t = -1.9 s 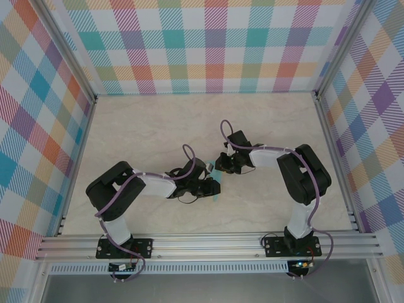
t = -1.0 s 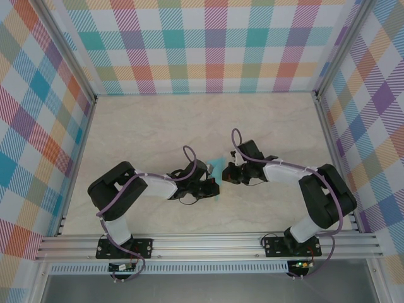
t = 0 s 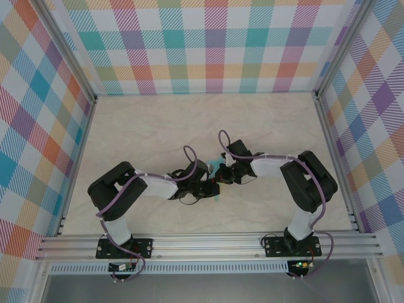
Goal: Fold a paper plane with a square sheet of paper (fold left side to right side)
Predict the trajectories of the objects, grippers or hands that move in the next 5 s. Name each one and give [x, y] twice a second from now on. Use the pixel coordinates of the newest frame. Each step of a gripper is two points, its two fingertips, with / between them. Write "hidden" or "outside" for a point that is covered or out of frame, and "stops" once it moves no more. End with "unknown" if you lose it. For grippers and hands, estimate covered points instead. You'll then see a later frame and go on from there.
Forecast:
robot's right gripper: [216, 180]/[217, 180] [217, 176]/[218, 176] [219, 170]/[219, 170] [219, 167]/[220, 167] [223, 158]/[224, 159] [231, 142]/[232, 143] [227, 149]/[228, 149] [217, 164]/[218, 165] stops

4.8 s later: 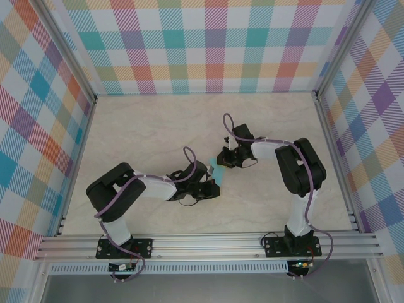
robot's left gripper: [219, 194]/[220, 194] [221, 195]/[222, 194] [226, 201]/[226, 201] [223, 199]/[224, 199] [223, 189]/[223, 189] [224, 194]/[224, 194] [224, 200]/[224, 200] [214, 189]/[217, 189] [174, 164]/[193, 163] [167, 163]/[187, 161] [162, 162]/[182, 159]
robot's right gripper: [217, 164]/[218, 164] [217, 164]/[218, 164] [217, 164]/[218, 164] [217, 164]/[218, 164] [217, 164]/[218, 164] [218, 164]/[219, 165] [218, 165]/[219, 165] [216, 153]/[222, 154] [210, 163]/[224, 163] [220, 174]/[220, 174] [221, 181]/[221, 181]

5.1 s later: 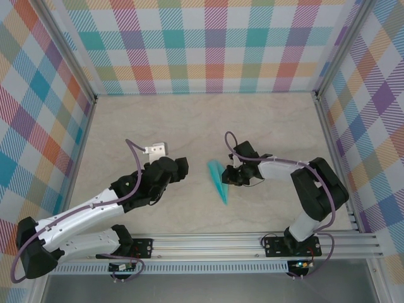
teal folded paper: [219, 178] [218, 177] [217, 176] [218, 175] [220, 174] [221, 173] [222, 173] [223, 174] [222, 173] [224, 172] [223, 164]

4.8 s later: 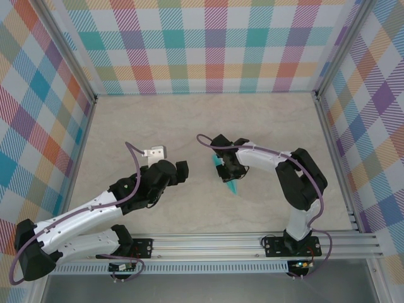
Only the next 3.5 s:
teal folded paper: [225, 172] [220, 153] [216, 137] stops
robot's left gripper: [157, 165]/[181, 163] [158, 166]/[182, 163] [155, 165]/[179, 163] [154, 167]/[178, 166] [154, 167]/[179, 166] [144, 164]/[169, 161] [106, 160]/[128, 148] [109, 167]/[131, 160]
robot's right gripper: [226, 179]/[230, 178] [227, 181]/[229, 180] [213, 145]/[215, 144] [214, 147]/[216, 147] [213, 148]/[218, 147] [213, 142]/[225, 140] [259, 144]/[284, 145] [275, 155]/[297, 158]

